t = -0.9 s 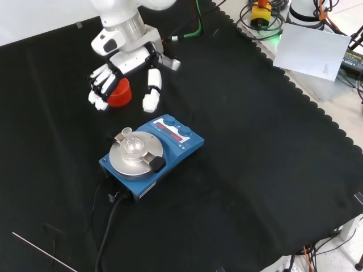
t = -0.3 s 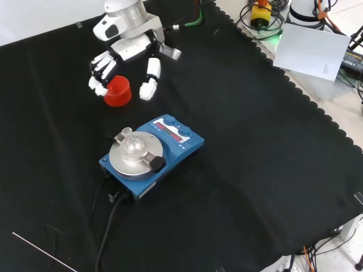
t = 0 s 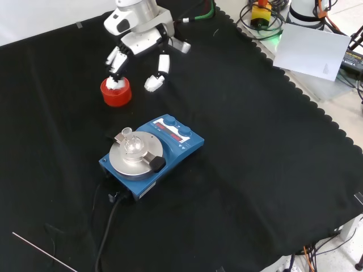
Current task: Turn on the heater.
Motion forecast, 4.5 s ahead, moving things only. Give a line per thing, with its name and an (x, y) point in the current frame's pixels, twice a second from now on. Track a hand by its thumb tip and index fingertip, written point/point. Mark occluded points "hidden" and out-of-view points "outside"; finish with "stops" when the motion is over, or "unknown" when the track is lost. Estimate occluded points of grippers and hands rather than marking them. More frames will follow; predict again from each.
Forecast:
white five-fingered robot hand: (148, 88)/(116, 87) (161, 80)/(135, 83) (174, 76)/(154, 86) (187, 84)/(168, 101) (198, 90)/(180, 109) (203, 93)/(186, 113) (205, 99)/(189, 120) (205, 103)/(188, 126) (204, 105)/(187, 128) (203, 106)/(186, 129)

